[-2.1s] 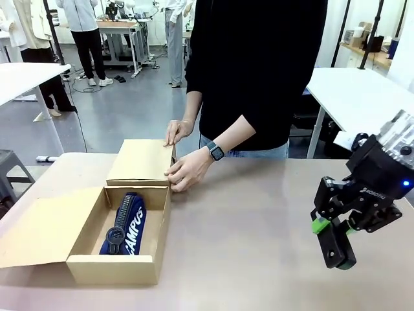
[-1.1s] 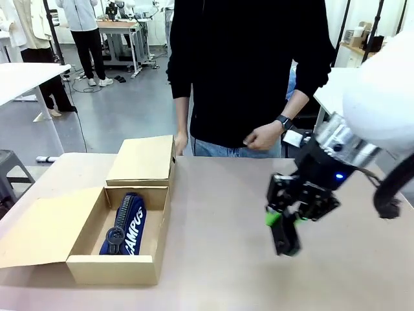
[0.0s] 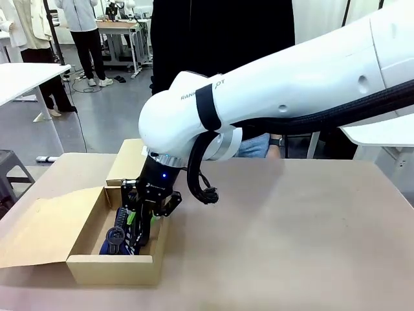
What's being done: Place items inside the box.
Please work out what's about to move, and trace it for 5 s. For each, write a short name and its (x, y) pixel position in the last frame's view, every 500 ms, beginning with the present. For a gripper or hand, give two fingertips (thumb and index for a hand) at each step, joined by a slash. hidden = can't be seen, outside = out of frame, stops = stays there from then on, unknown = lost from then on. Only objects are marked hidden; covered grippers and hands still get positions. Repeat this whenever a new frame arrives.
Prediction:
black stapler: (140, 227) (145, 221) (153, 222) stops
hand on the left: outside outside outside (199, 160)/(195, 166) (205, 161)/(201, 168) stops
hand on the right: (267, 165)/(270, 172) (268, 165)/(271, 173) (272, 167)/(275, 174) (282, 167)/(285, 174) outside (288, 166)/(290, 175) (287, 166)/(289, 175) stops
robot's left gripper: outside outside outside outside outside outside outside outside outside/(3, 149) (21, 183)/(44, 180) (1, 220)/(21, 186)
robot's right gripper: (145, 228)/(129, 224) (149, 216)/(127, 211) (161, 208)/(125, 198) (227, 199)/(191, 188) (364, 189)/(330, 162) outside outside outside stops

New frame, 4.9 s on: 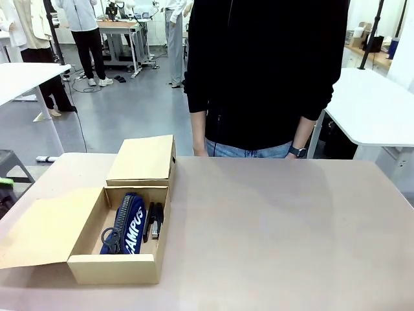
cardboard box with hinged lid: (94, 235) (94, 235) (94, 235) (94, 235) (94, 235) (94, 235) (94, 235) (93, 233) (94, 229) (111, 225) (123, 223)
robot's left gripper: (0, 227)/(24, 194) (4, 226)/(27, 194) outside/(11, 196) outside outside/(1, 231) outside/(11, 234) (8, 260)/(24, 234) (23, 262)/(41, 236) (31, 244)/(54, 217) (33, 241)/(65, 209) (103, 257)/(123, 229)

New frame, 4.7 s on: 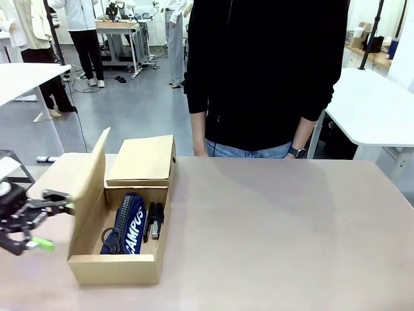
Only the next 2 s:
cardboard box with hinged lid: (118, 223) (127, 223) (135, 224) stops
robot's left gripper: (57, 251)/(87, 219) (120, 252)/(137, 224) (121, 247)/(138, 221) (52, 234)/(90, 208) (41, 197)/(61, 193)

